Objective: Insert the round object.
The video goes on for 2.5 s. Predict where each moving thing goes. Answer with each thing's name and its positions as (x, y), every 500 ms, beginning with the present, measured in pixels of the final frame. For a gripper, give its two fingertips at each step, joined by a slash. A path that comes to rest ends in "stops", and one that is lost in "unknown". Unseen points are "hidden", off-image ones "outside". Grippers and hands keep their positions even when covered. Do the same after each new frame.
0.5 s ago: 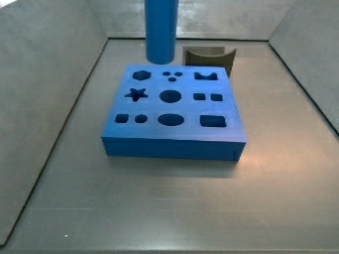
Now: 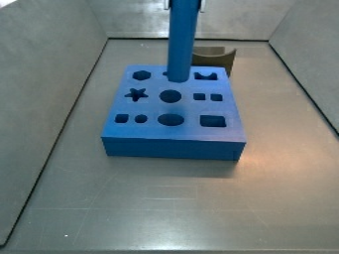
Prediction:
blue cylindrical peg: (182, 31) (176, 46) (175, 51) (171, 57) (165, 71) (167, 84)
robot gripper: (167, 9)/(202, 12) (160, 28)/(193, 29) (159, 34)/(191, 36) (154, 39)/(186, 40) (149, 54)/(179, 55) (152, 68)/(181, 70)

